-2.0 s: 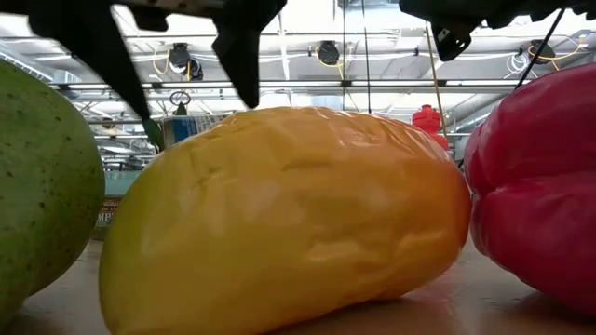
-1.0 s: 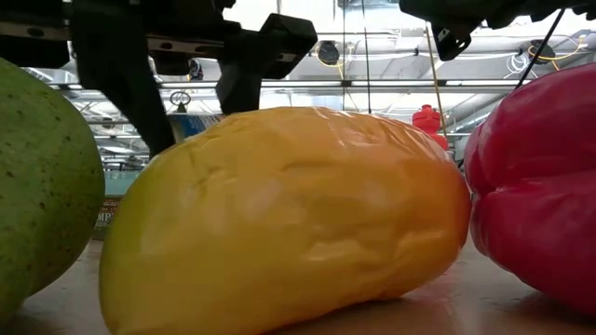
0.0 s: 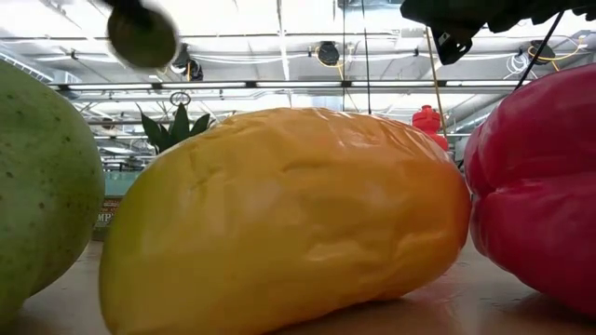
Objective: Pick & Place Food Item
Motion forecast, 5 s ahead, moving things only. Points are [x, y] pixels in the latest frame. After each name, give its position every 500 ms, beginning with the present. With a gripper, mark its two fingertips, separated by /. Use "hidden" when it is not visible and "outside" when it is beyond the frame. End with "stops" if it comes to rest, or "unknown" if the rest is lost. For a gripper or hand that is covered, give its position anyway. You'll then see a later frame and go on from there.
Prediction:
tin can with blue and white label: [143, 37] [114, 134] [116, 167] hidden hidden hidden hidden hidden hidden hidden hidden
robot's left gripper: [157, 27]/[153, 29] [121, 122]/[125, 131] [115, 149]/[118, 162] [111, 157]/[113, 172] [117, 167]/[116, 182] [125, 176]/[124, 193] [118, 174]/[116, 188] [109, 151]/[110, 165] [107, 160]/[108, 173] [110, 171]/[109, 186] [116, 178]/[115, 198]

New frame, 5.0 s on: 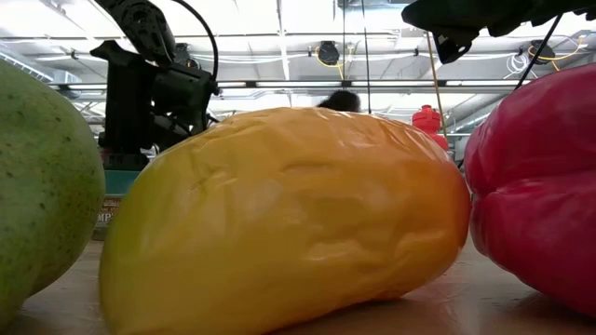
robot's left gripper: [116, 178]/[115, 198] [122, 176]/[122, 199] [129, 171]/[131, 197] [134, 171]/[135, 195] [144, 165]/[145, 186] [126, 148]/[128, 175] [130, 137]/[133, 160] [165, 1]/outside [165, 48]/[162, 45] [151, 74]/[149, 72] [140, 52]/[136, 48]
robot's right gripper: [398, 25]/[398, 25] [398, 25]/[398, 25] [398, 25]/[398, 25] [398, 25]/[398, 25] [398, 25]/[398, 25] [398, 25]/[398, 25] [399, 25]/[399, 25] [399, 25]/[399, 25] [394, 25]/[394, 25] [404, 18]/[404, 18] [434, 56]/[434, 56]

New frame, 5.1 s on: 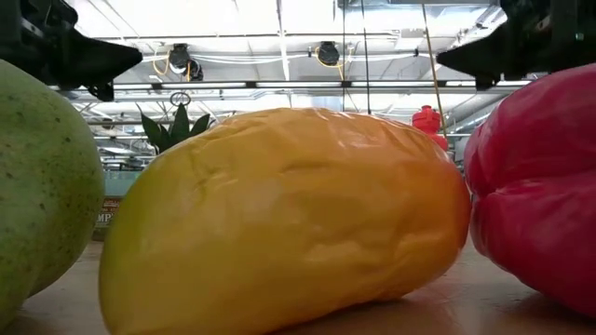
robot's left gripper: [142, 55]/[139, 51] [148, 87]/[146, 85] [149, 92]/[148, 90] [153, 106]/[153, 104] [154, 105]/[153, 103] [154, 105]/[153, 103] [154, 105]/[153, 103] [154, 105]/[153, 103] [154, 103]/[153, 101] [101, 10]/[89, 2] [62, 36]/[23, 18]
robot's right gripper: [435, 63]/[435, 63] [452, 77]/[452, 77] [451, 70]/[451, 70] [450, 72]/[450, 72] [440, 69]/[440, 69] [434, 71]/[434, 71] stops

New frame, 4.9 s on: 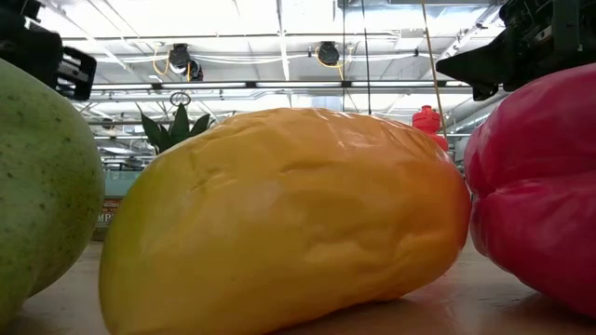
robot's left gripper: [55, 32]/[18, 14] [25, 11]/outside outside outside outside outside outside outside outside outside outside

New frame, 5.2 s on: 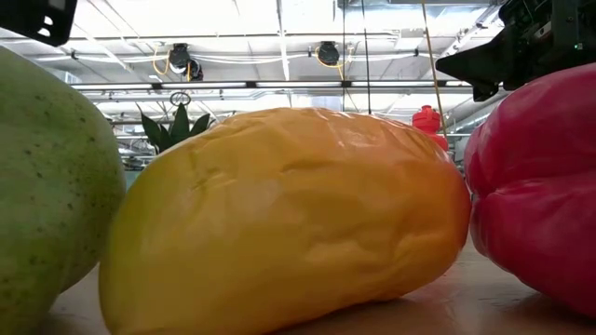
green speckled pear: [44, 187] [44, 187] [63, 184] [70, 177] [52, 170] [101, 176] [87, 173] [71, 170] [73, 171] [78, 173] [79, 173]
yellow mango: [279, 221] [279, 221] [296, 222] [351, 225] [424, 228] [429, 228] [429, 228] [429, 228] [429, 228] [421, 228] [395, 226]
red bell pepper: [549, 188] [549, 188] [549, 188] [549, 188] [549, 188] [549, 188] [549, 188] [549, 188] [549, 188] [546, 188] [537, 188]
green bottle: hidden hidden hidden hidden hidden [386, 37] [384, 86] [382, 90] [380, 79] [380, 78] [383, 106]
robot's left gripper: outside outside outside outside outside outside [390, 56]/[391, 49] [395, 63]/[399, 61] [371, 15]/[370, 8] [389, 51]/[391, 47] [390, 81]/[394, 80]
robot's right gripper: [434, 70]/[434, 70] [434, 70]/[434, 70] [434, 70]/[434, 70] [434, 70]/[434, 70] [434, 68]/[434, 68] [446, 54]/[446, 54] [454, 15]/[454, 15] [451, 11]/[451, 11] [441, 40]/[441, 40] [452, 78]/[453, 78] [453, 72]/[454, 72]

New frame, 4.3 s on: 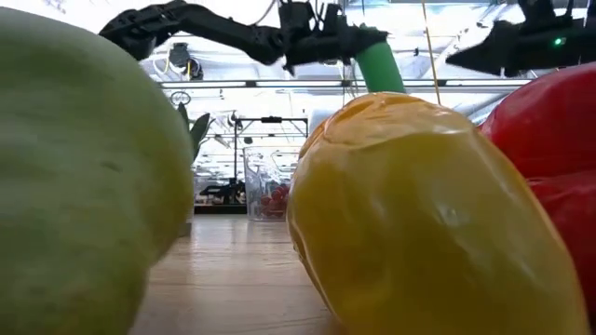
green speckled pear: [78, 173] [79, 173] [79, 173] [82, 174] [93, 177] [101, 179] stops
yellow mango: [429, 228] [404, 227] [378, 225] [381, 226] [387, 227] [391, 227] stops
red bell pepper: [549, 188] [540, 188] [530, 188] [511, 192] [503, 194] stops
green bottle: [379, 69] [382, 97] [384, 125] hidden hidden hidden hidden hidden hidden hidden hidden
robot's left gripper: [383, 33]/[384, 28] [387, 69]/[391, 68] [392, 95]/[397, 93] [390, 108]/[398, 106] [384, 75]/[389, 70] outside outside [167, 21]/[165, 17] [166, 70]/[163, 68] [169, 73]/[167, 71] [157, 65]/[153, 63]
robot's right gripper: [445, 66]/[446, 66] [452, 78]/[453, 78] [455, 64]/[457, 64] [455, 64]/[457, 64] [455, 64]/[457, 64] [453, 66]/[454, 66] [442, 56]/[441, 57] [442, 47]/[441, 48] [440, 72]/[439, 73] [433, 63]/[432, 64] [425, 70]/[425, 71]

